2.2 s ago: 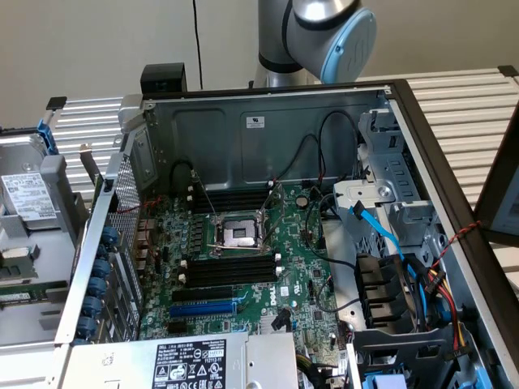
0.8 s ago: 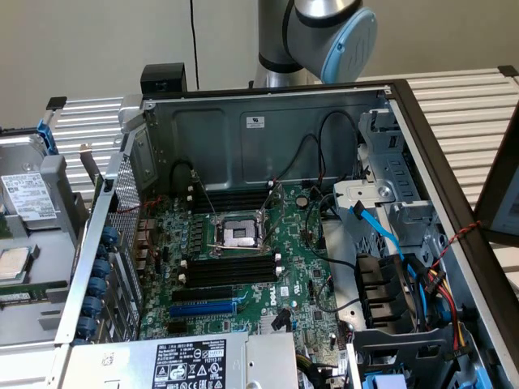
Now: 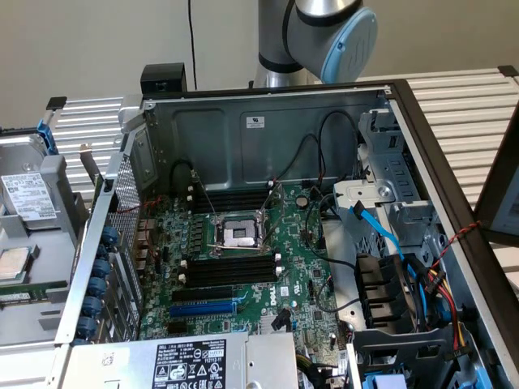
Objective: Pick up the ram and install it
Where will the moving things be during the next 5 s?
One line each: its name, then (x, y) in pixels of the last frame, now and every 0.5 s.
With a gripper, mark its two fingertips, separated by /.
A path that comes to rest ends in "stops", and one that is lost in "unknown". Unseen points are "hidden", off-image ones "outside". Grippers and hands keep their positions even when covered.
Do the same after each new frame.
green RAM stick: (2, 204) hidden hidden (2, 175) (8, 172) (13, 171) (16, 172) (29, 173) (45, 173) (64, 173) (86, 172)
black robot gripper: outside outside outside outside outside outside (19, 172)/(23, 166) (36, 172)/(40, 166) (58, 172)/(62, 166) (80, 172)/(84, 166) (103, 172)/(106, 166)

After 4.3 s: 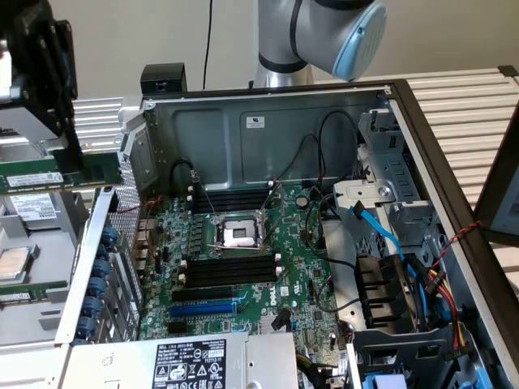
green RAM stick: (55, 173) (77, 172) (99, 172) (120, 171) (142, 170) (164, 169) (186, 167) (208, 166) (217, 166) (223, 166) (227, 168)
black robot gripper: (71, 173)/(75, 166) (94, 172)/(97, 166) (117, 172)/(120, 165) (140, 172)/(142, 165) (163, 171)/(165, 165) (185, 170)/(187, 163) (207, 168)/(208, 162) (229, 167)/(230, 160) (237, 166)/(238, 160) (243, 167)/(244, 160) (246, 168)/(247, 162)

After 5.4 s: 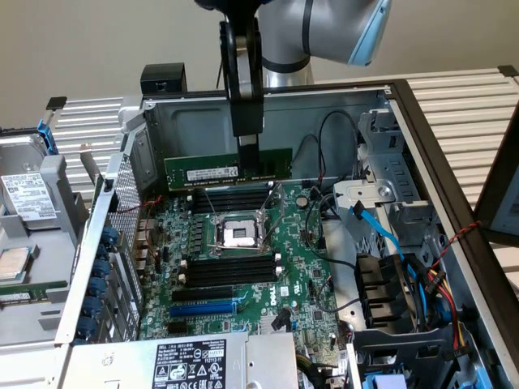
green RAM stick: (230, 169) (232, 175) (234, 180) (236, 185) (238, 190) (239, 194) (240, 196) (241, 197) (238, 201) (233, 207) (228, 213)
black robot gripper: (249, 169)/(250, 163) (251, 174)/(251, 168) (253, 179)/(253, 173) (255, 185)/(255, 178) (256, 190)/(256, 184) (257, 195)/(257, 189) (258, 196)/(258, 190) (259, 197)/(259, 191) (254, 202)/(254, 196) (249, 208)/(249, 202) (244, 214)/(244, 208)

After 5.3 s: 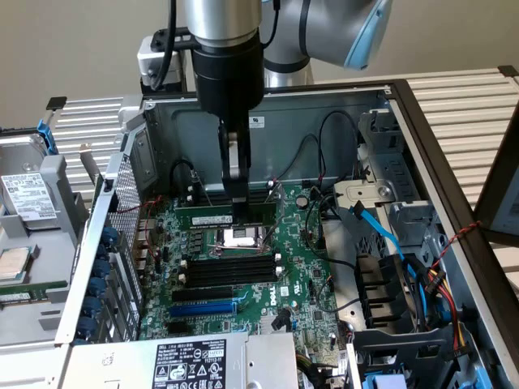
green RAM stick: (225, 216) (226, 222) (227, 228) (227, 233) (229, 238) (229, 244) (230, 249) (230, 254) (230, 257) (230, 259) (229, 262)
black robot gripper: (241, 218)/(241, 211) (241, 223)/(241, 217) (241, 229)/(241, 223) (242, 234)/(242, 229) (242, 239)/(242, 233) (243, 245)/(243, 239) (244, 250)/(244, 244) (244, 254)/(244, 249) (244, 257)/(244, 252) (244, 260)/(244, 255) (243, 262)/(243, 257)

